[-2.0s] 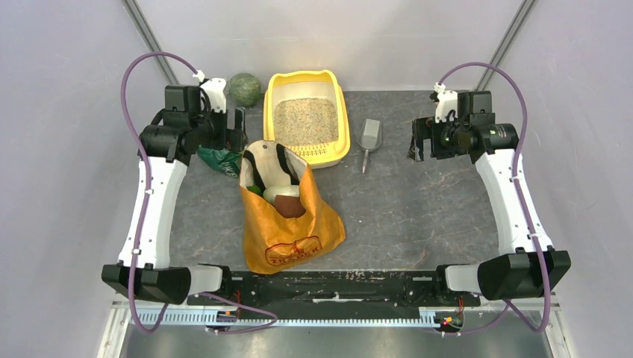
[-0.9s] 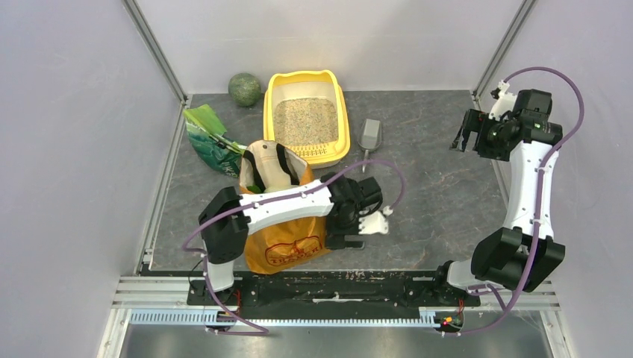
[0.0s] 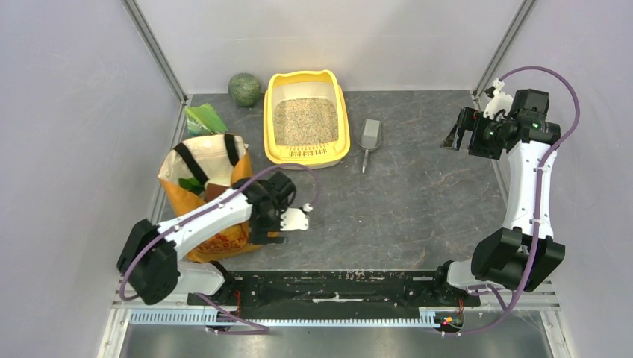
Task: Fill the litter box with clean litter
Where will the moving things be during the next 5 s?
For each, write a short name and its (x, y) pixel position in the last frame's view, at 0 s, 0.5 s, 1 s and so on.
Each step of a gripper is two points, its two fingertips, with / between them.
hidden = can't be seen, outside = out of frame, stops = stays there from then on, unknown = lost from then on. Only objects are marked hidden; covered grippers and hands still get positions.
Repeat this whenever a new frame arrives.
orange tote bag: (210, 199) (185, 203) stops
green litter bag: (212, 139) (215, 140) (217, 142) (220, 144) (222, 145) (221, 145) (224, 109) (352, 135) (379, 198) stops
black bag clip: hidden (229, 143) hidden hidden (231, 146) (229, 147) (232, 119) (315, 145) (355, 195) stops
robot's left gripper: (259, 214)/(258, 241) (233, 211)/(237, 237) (216, 114)/(238, 115) (188, 126)/(202, 118) (203, 127)/(209, 123) (206, 126)/(206, 126) (217, 86)/(217, 86) (349, 111)/(349, 111) (392, 189)/(392, 189) (382, 166)/(385, 186) (312, 130)/(324, 141)
robot's right gripper: (443, 145)/(469, 152) (441, 144)/(466, 151) (440, 145)/(465, 151) (439, 146)/(463, 153) (438, 149)/(462, 156) (438, 149)/(462, 156) (436, 148)/(459, 155) (443, 133)/(464, 137) (443, 150)/(465, 144) (423, 169)/(438, 153) (390, 178)/(389, 152)

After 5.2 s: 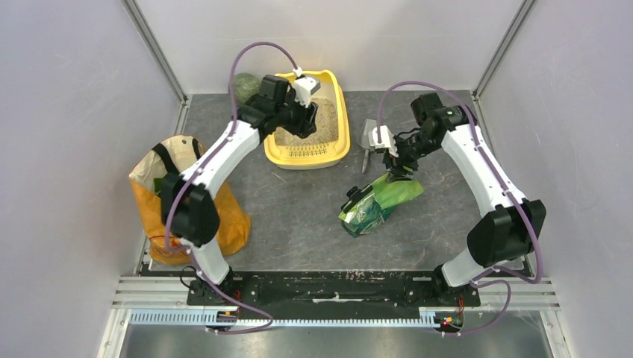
green litter bag: (378, 204) (382, 202) (392, 199) (399, 200) (403, 206) (402, 208) (402, 209) (406, 207) (413, 204) (425, 189) (429, 174)
yellow litter box: (307, 119) (306, 123) (304, 133) (302, 148) (302, 169) stops
black bag clip: (356, 197) (360, 192) (368, 183) (375, 180) (381, 183) (382, 185) (382, 186) (381, 168) (379, 145) (367, 185) (369, 201)
robot's left gripper: (305, 122)/(316, 129) (308, 138)/(313, 143) (304, 146)/(308, 151) (305, 182)/(310, 187) (320, 150)/(331, 166) (372, 163)/(375, 185) (380, 169)/(382, 188) (386, 179)/(386, 179) (380, 135)/(380, 135) (372, 182)/(372, 182) (377, 191)/(377, 191)
robot's right gripper: (387, 181)/(384, 163) (389, 184)/(389, 184) (404, 182)/(404, 182) (416, 182)/(416, 182) (421, 192)/(421, 192) (420, 196)/(420, 196) (420, 195)/(420, 195) (421, 194)/(421, 194) (432, 191)/(432, 191) (444, 174)/(444, 174) (450, 162)/(450, 162)

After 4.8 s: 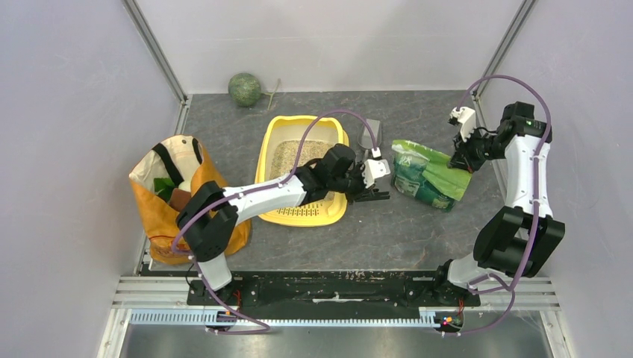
green litter bag: (429, 175) (429, 173) (427, 176) (423, 181) (419, 186) (417, 187) (415, 187) (410, 188) (406, 188) stops
black bag clip: (372, 195) (365, 208) (368, 214) (374, 215) (380, 216) stops
robot's left gripper: (373, 192)/(373, 192) (380, 203)/(380, 203) (379, 199)/(381, 222) (385, 156)/(390, 183) (390, 151)/(391, 175) (399, 147)/(400, 164) (400, 160)/(400, 160) (396, 159)/(396, 159) stops
robot's right gripper: (449, 164)/(449, 164) (448, 165)/(448, 165) (441, 168)/(441, 168) (435, 172)/(435, 172) (429, 176)/(429, 176) (427, 177)/(427, 177) (426, 163)/(434, 147) (435, 161)/(450, 139) (429, 177)/(445, 151) (425, 194)/(439, 168) (427, 167)/(427, 167)

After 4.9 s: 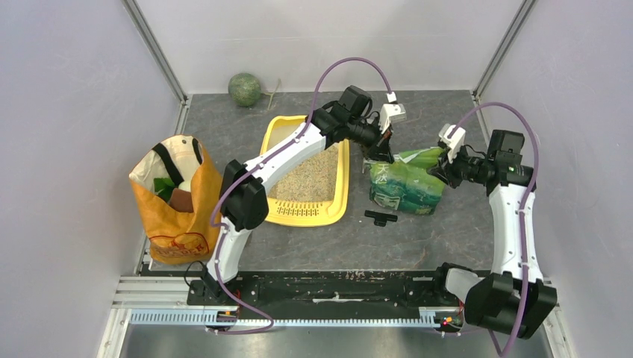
robot's left gripper: (393, 161)/(393, 161) (379, 145)/(383, 152) (369, 139)/(374, 148) (368, 159)/(369, 167) (377, 163)/(376, 170) (377, 159)/(376, 166) (378, 162)/(377, 167) (380, 164)/(380, 164) (382, 170)/(382, 170) (390, 183)/(390, 183) (383, 156)/(383, 165)

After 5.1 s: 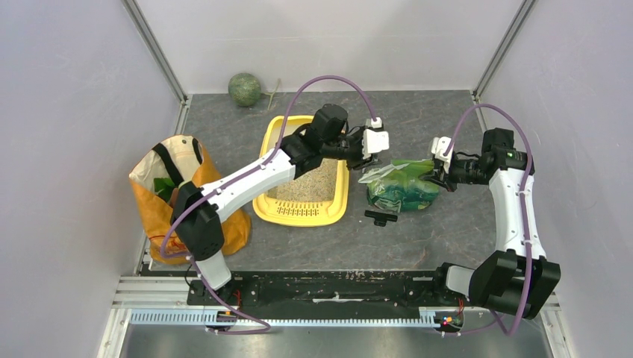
robot's left gripper: (381, 152)/(382, 163) (375, 158)/(377, 173) (376, 159)/(379, 173) (385, 163)/(385, 163) (394, 163)/(394, 163) (379, 134)/(384, 149) (385, 159)/(385, 174) (383, 163)/(385, 179) (387, 176)/(387, 176) (398, 181)/(398, 181) (393, 177)/(390, 186)
robot's right gripper: (419, 176)/(419, 176) (419, 177)/(419, 177) (419, 177)/(419, 177) (419, 176)/(419, 176) (420, 168)/(420, 168) (420, 171)/(420, 171) (419, 171)/(419, 171) (419, 171)/(419, 171) (419, 170)/(419, 170) (420, 162)/(420, 162) (419, 164)/(419, 164)

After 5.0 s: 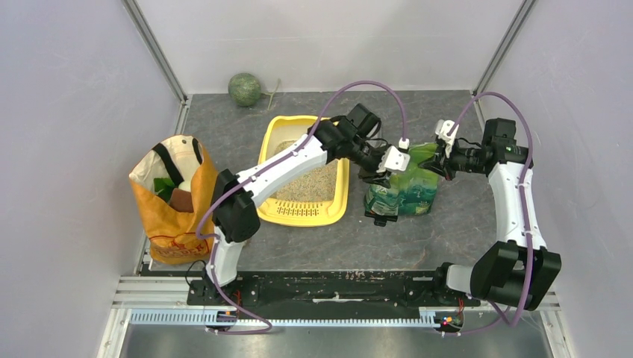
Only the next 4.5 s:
green litter bag: (402, 182) (402, 182) (402, 182) (411, 173) (412, 177) stops
robot's left gripper: (393, 177)/(389, 186) (376, 170)/(369, 179) (381, 173)/(381, 173) (397, 166)/(397, 166) (411, 177)/(411, 177) (416, 172)/(416, 172) (410, 177)/(409, 179) (384, 154)/(382, 176) (353, 132)/(370, 146) (362, 134)/(370, 137)
robot's right gripper: (419, 164)/(419, 164) (419, 164)/(419, 164) (419, 164)/(419, 164) (428, 159)/(428, 159) (424, 165)/(424, 165) (423, 165)/(423, 165) (420, 170)/(420, 170) (417, 173)/(422, 161) (423, 174)/(436, 150) (430, 163)/(446, 141)

